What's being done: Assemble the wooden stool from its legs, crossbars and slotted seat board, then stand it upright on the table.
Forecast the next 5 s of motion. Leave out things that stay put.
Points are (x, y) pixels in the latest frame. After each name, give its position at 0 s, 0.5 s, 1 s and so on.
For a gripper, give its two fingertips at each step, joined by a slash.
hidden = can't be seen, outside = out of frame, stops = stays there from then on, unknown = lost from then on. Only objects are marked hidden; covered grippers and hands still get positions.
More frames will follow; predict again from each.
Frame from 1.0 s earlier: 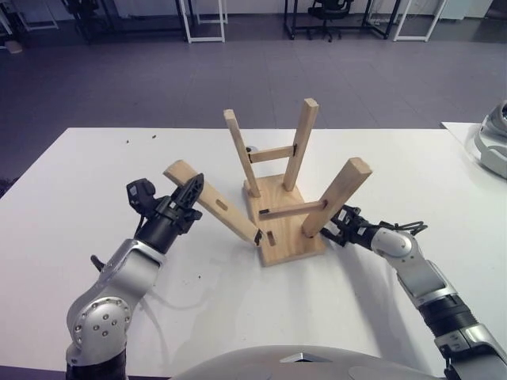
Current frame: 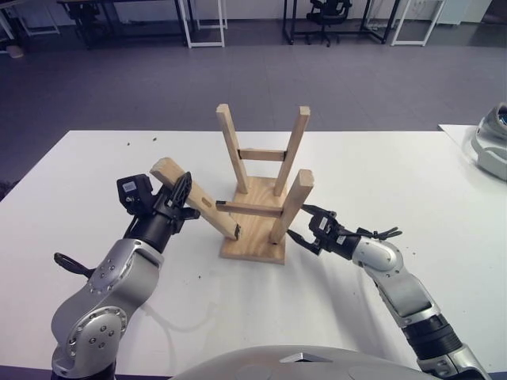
wooden stool: (262, 199) (258, 199) (256, 198) (255, 198) (257, 196) (259, 194) (261, 194) (258, 197) (252, 202) (246, 207) (247, 207)
wooden leg with slot: (197, 199) (206, 198) (210, 195) (211, 194) (214, 193) (218, 193) (221, 193) (218, 203) (212, 217) (205, 231) (190, 220)
left gripper: (173, 177)/(189, 172) (189, 175)/(206, 170) (201, 186)/(219, 183) (160, 102)/(194, 115) (167, 71)/(199, 86) (188, 60)/(212, 71) (193, 79)/(214, 91) (190, 121)/(210, 135) (187, 172)/(203, 189) (183, 224)/(196, 243) (161, 229)/(177, 240)
right gripper: (286, 230)/(299, 206) (282, 232)/(296, 208) (281, 231)/(295, 208) (343, 130)/(371, 115) (344, 84)/(368, 73) (325, 57)/(339, 50) (315, 87)/(332, 80) (309, 132)/(326, 122) (305, 178)/(317, 163) (301, 224)/(307, 204) (319, 239)/(334, 221)

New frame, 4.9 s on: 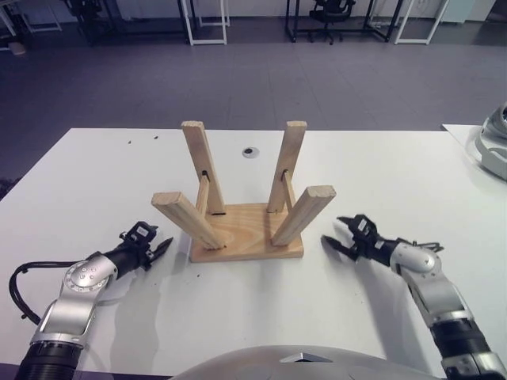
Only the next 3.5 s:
wooden stool: (246, 207) (250, 206) (256, 209) (261, 205) (266, 200) (265, 211) (282, 219) (260, 195)
wooden leg with slot: (189, 222) (194, 215) (212, 174) (216, 167) (219, 161) (212, 207) (232, 267) (212, 240)
left gripper: (157, 227)/(173, 237) (179, 236)/(194, 248) (177, 220)/(191, 236) (187, 215)/(198, 231) (197, 210)/(205, 226) (184, 210)/(189, 215) (207, 209)/(212, 199) (161, 182)/(166, 175)
right gripper: (322, 236)/(337, 218) (308, 250)/(323, 232) (327, 223)/(341, 201) (330, 221)/(341, 201) (333, 218)/(341, 202) (346, 210)/(350, 205) (336, 191)/(338, 199) (365, 155)/(369, 165)

